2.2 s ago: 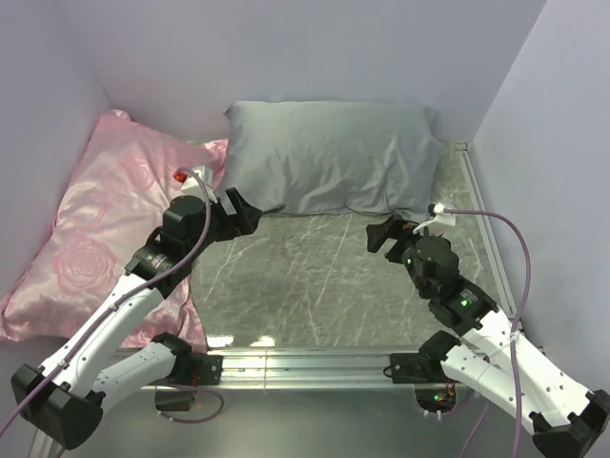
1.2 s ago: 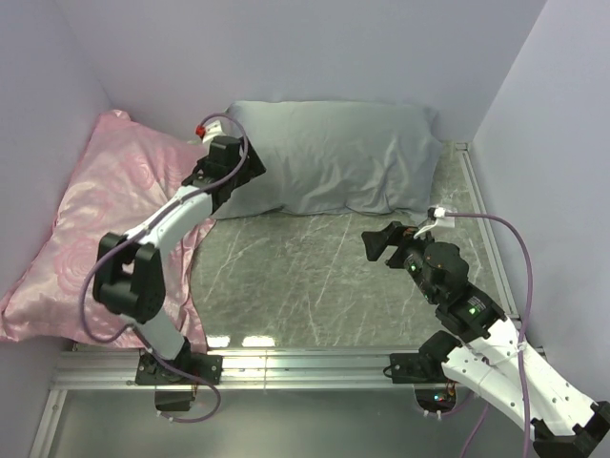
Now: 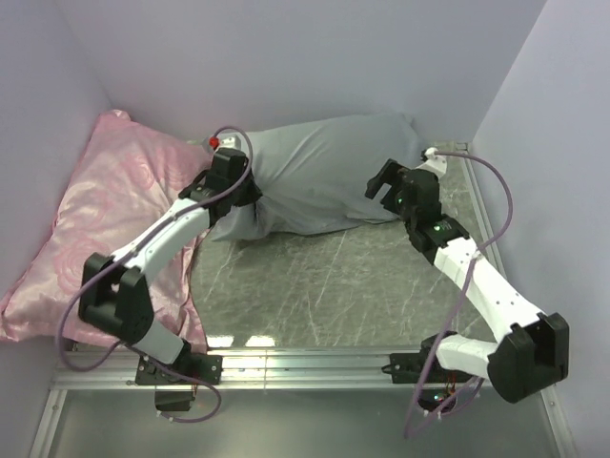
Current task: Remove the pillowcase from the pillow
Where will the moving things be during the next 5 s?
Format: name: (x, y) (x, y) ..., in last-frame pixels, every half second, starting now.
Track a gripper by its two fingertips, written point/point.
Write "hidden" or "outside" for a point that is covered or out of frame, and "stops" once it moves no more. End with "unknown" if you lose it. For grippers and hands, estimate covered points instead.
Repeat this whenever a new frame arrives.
grey pillowcase: (321, 177) (316, 182) (312, 182) (313, 178) (310, 187) (310, 188) (309, 185) (307, 181) (305, 178) stops
robot's left gripper: (258, 192)/(258, 192) (250, 213)/(250, 213) (252, 201)/(252, 201) (234, 146)/(236, 145) (241, 153)/(271, 147) (329, 204)/(361, 212) (348, 224)/(351, 225) (333, 203)/(333, 203) (322, 188)/(322, 188) (318, 190)/(318, 190) (312, 192)/(312, 192)
robot's right gripper: (370, 182)/(398, 195) (365, 183)/(391, 196) (382, 185)/(382, 185) (343, 205)/(343, 205) (336, 208)/(357, 212) (403, 210)/(424, 224) (403, 217)/(425, 232) (392, 232)/(414, 245) (376, 234)/(397, 244) (374, 233)/(385, 238) (391, 250)/(391, 250)

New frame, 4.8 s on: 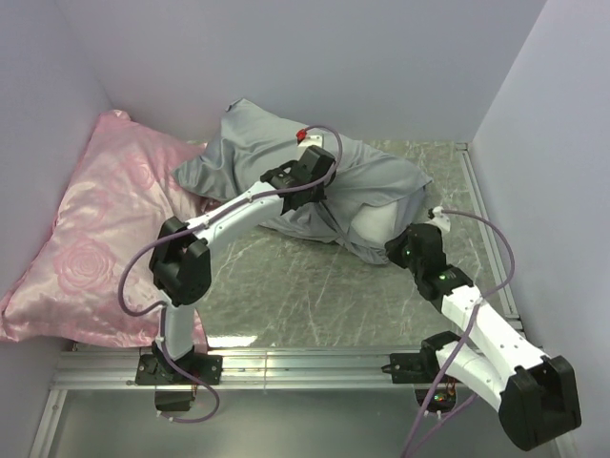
white pillow: (313, 183) (310, 182) (310, 183) (312, 183) (312, 183) (311, 180) (309, 178) (304, 182) (298, 186) (297, 188) (297, 192)
robot's left gripper: (313, 191)/(313, 191) (307, 191)/(307, 191) (303, 196)/(320, 197) (321, 192)/(347, 197) (348, 219)/(378, 231) (363, 211)/(363, 211) (346, 163)/(346, 163) (300, 204)/(300, 204) (283, 196)/(283, 196) (275, 181)/(275, 181) (268, 184)/(268, 184)
robot's right gripper: (388, 244)/(389, 245) (380, 252)/(380, 252) (377, 252)/(377, 252) (379, 251)/(379, 251) (381, 249)/(381, 249) (382, 246)/(382, 246) (377, 238)/(377, 238) (367, 221)/(370, 224) (368, 213)/(384, 220) (381, 193)/(404, 200) (397, 175)/(398, 175)

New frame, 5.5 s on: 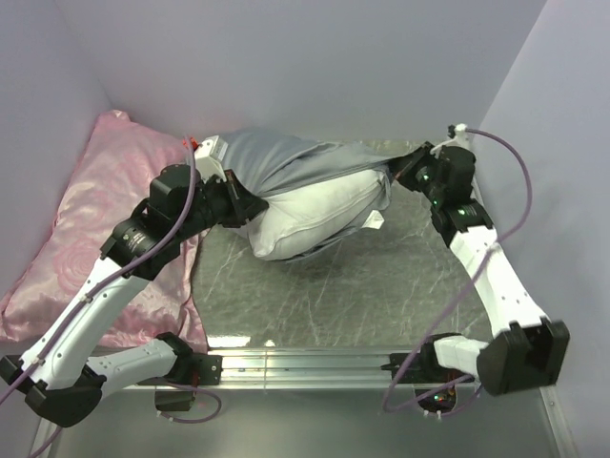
grey pillowcase: (291, 184) (283, 187) (280, 188) (282, 189) (287, 191) (297, 194) (296, 194) (291, 194) (291, 196) (296, 194) (320, 184)
white pillow: (297, 196) (291, 199) (289, 200) (291, 201) (295, 201) (304, 200) (305, 199) (304, 199) (303, 204) (309, 200) (331, 182)
robot's left gripper: (264, 202)/(264, 202) (263, 207)/(263, 207) (263, 208)/(263, 208) (262, 207)/(262, 207) (265, 198)/(265, 198) (277, 188)/(277, 188) (288, 183)/(288, 183) (311, 188)/(311, 188) (322, 206)/(322, 206) (323, 218)/(326, 218) (299, 141)/(325, 139)
robot's right gripper: (392, 162)/(392, 162) (363, 174)/(363, 174) (367, 179)/(367, 179) (380, 188)/(380, 189) (401, 177)/(413, 190) (420, 178)/(434, 193) (393, 193)/(408, 202) (336, 222)/(352, 230) (340, 225)/(353, 243) (343, 227)/(343, 227) (380, 165)/(380, 165)

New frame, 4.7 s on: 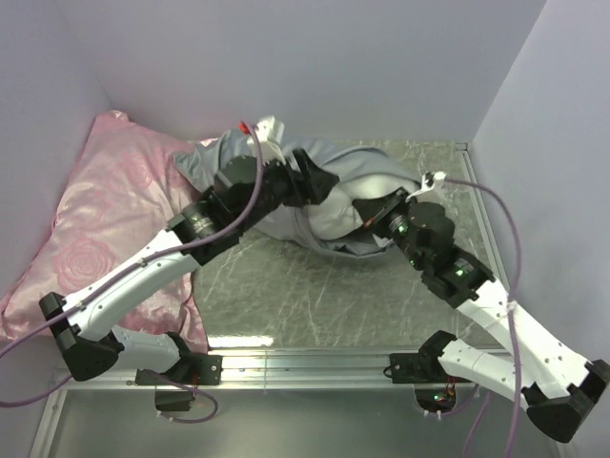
grey pillowcase: (300, 192) (335, 177) (367, 164) (370, 168) (364, 173) (357, 172) (347, 169) (343, 167) stops
white pillow: (315, 195) (342, 171) (367, 149) (371, 149) (368, 150) (358, 147) (347, 145) (342, 144) stops
robot's left gripper: (313, 177)/(337, 177) (293, 163)/(323, 162) (279, 180)/(307, 185) (312, 186)/(312, 186) (297, 187)/(297, 187) (269, 158)/(294, 154) (268, 98)/(303, 116) (300, 118)/(332, 147) (314, 129)/(314, 129) (302, 122)/(303, 122) (298, 125)/(298, 125)
robot's right gripper: (358, 201)/(358, 201) (385, 134)/(385, 134) (378, 97)/(378, 97) (385, 94)/(385, 94) (393, 101)/(393, 101) (368, 95)/(368, 95) (341, 98)/(341, 98) (325, 104)/(325, 104) (323, 104)/(331, 105) (402, 87)/(434, 94) (405, 95)/(430, 104)

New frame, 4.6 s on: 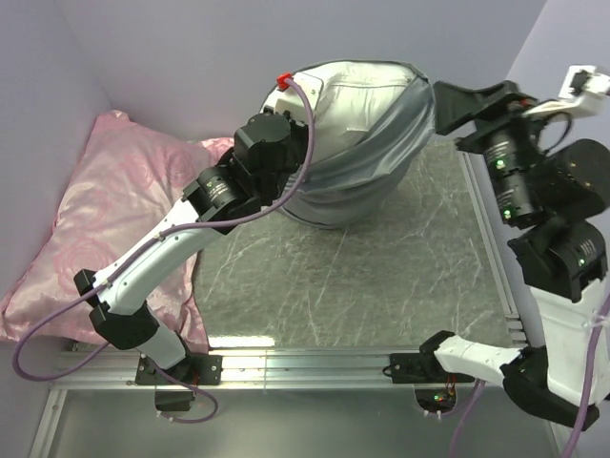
grey pillowcase: (345, 162) (344, 165) (343, 166) (341, 168) (336, 172) (321, 179) (321, 181) (322, 164) (324, 167) (328, 173) (330, 176)
white pillow: (343, 137) (343, 141) (343, 143) (345, 145) (349, 151) (343, 146) (350, 146) (359, 153) (345, 177) (344, 190) (348, 194)
robot's left gripper: (300, 121)/(300, 121) (297, 127)/(297, 127) (294, 135)/(294, 135) (290, 140)/(290, 140) (297, 152)/(297, 152) (303, 133)/(303, 133) (336, 134)/(336, 135) (337, 147)/(337, 147) (355, 226)/(355, 226) (366, 250)/(366, 250) (369, 251)/(369, 251)
robot's right gripper: (431, 80)/(463, 91) (401, 103)/(419, 110) (430, 103)/(442, 111) (446, 106)/(448, 108) (406, 139)/(410, 142) (380, 127)/(393, 137) (409, 109)/(429, 126) (432, 113)/(453, 133) (380, 207)/(397, 223) (387, 238)/(398, 257) (390, 245)/(396, 267)

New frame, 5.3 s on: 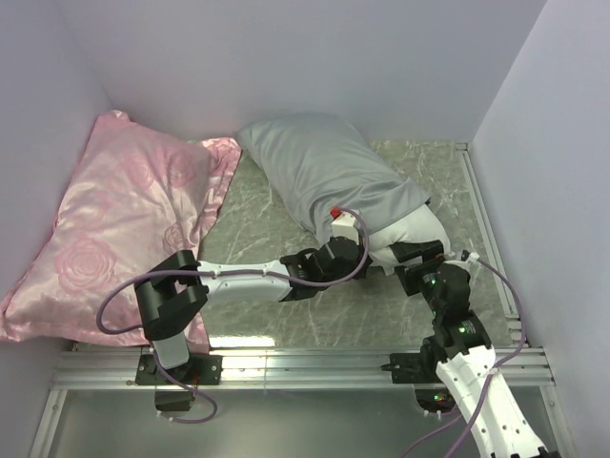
grey pillowcase: (330, 177) (327, 175) (325, 167) (336, 175) (341, 177) (348, 179) (355, 179) (360, 182) (357, 192) (351, 193) (355, 207)
white pillow: (348, 195) (349, 189) (362, 177) (375, 176) (379, 177) (384, 178) (389, 175) (404, 175) (416, 179) (396, 168) (374, 166)
robot's left gripper: (371, 260)/(371, 260) (375, 253)/(375, 253) (313, 182)/(339, 177) (238, 184)/(253, 164) (251, 191)/(256, 169) (264, 176)/(266, 161) (266, 171)/(266, 171) (252, 157)/(252, 157) (259, 165)/(259, 165) (247, 164)/(257, 152) (251, 81)/(277, 73)
robot's right gripper: (391, 242)/(396, 265) (394, 223)/(394, 223) (405, 193)/(405, 193) (416, 173)/(417, 173) (421, 176)/(422, 177) (422, 177)/(423, 177) (430, 169)/(430, 170) (466, 151)/(467, 151) (491, 156)/(491, 156) (440, 126)/(441, 127) (374, 121)/(375, 121)

